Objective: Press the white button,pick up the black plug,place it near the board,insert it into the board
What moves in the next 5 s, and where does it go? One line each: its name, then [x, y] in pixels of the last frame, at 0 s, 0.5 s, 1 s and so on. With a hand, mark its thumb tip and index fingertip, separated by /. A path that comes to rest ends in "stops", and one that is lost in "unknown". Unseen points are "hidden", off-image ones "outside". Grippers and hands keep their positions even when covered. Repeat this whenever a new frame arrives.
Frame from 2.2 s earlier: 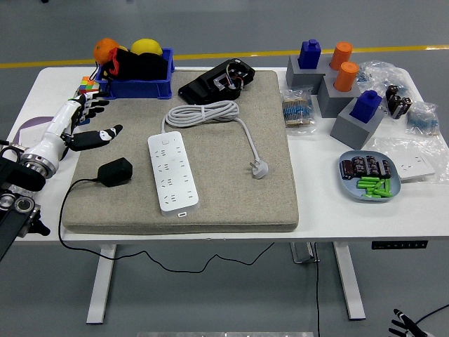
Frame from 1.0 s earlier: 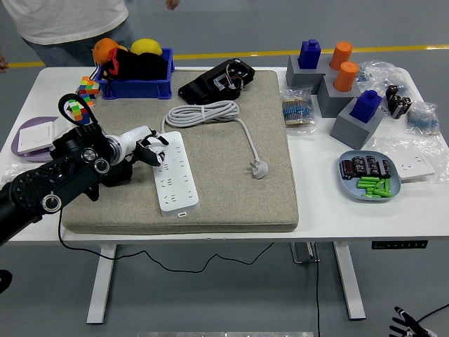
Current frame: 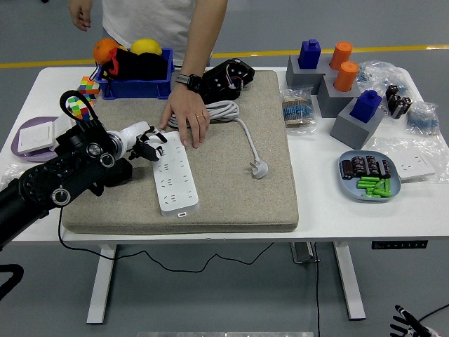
black plug adapter: [115, 172] [115, 172] [115, 172] [115, 172] [115, 172] [116, 172] [117, 171] [127, 165] [143, 148] [155, 153] [156, 157]
left robot hand: [161, 149]/[166, 141] [161, 151]/[167, 143] [166, 128]/[174, 113] [140, 146]/[145, 130] [111, 178]/[112, 159] [110, 182]/[109, 163] [111, 181]/[111, 163] [121, 175]/[119, 157] [136, 159]/[134, 141] [149, 163]/[147, 144] [149, 166]/[148, 147]
human hand on the left: [90, 24]/[86, 30] [87, 31]/[83, 36] [95, 31]/[92, 37] stops

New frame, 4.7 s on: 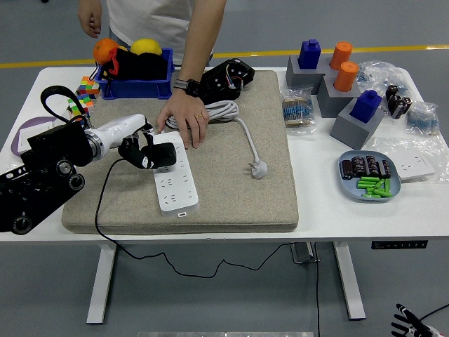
black plug adapter: [159, 155] [154, 158] stops
left robot hand: [152, 164]/[151, 145] [147, 167]/[147, 148] [147, 168]/[146, 149] [147, 169]/[147, 150] [145, 168]/[148, 150] [147, 159]/[152, 142] [149, 153]/[157, 135] [150, 154]/[161, 136] [154, 157]/[166, 143] [159, 156]/[169, 145] [159, 157]/[170, 149]

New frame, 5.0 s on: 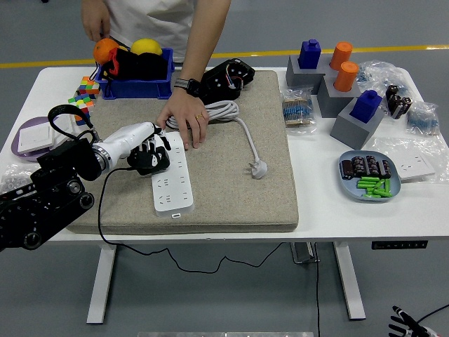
left robot hand: [159, 157]/[170, 149] [161, 160]/[172, 152] [163, 140]/[170, 128] [123, 122]/[125, 103] [77, 120]/[74, 100] [70, 129]/[61, 112] [72, 139]/[65, 123] [74, 145]/[67, 128] [75, 147]/[67, 131] [78, 146]/[71, 130] [81, 144]/[74, 129]
human hand on the right: [161, 131]/[187, 150] [161, 131]/[187, 150] [161, 130]/[187, 149] [161, 111]/[190, 126] [134, 59]/[151, 69] outside outside outside outside outside outside

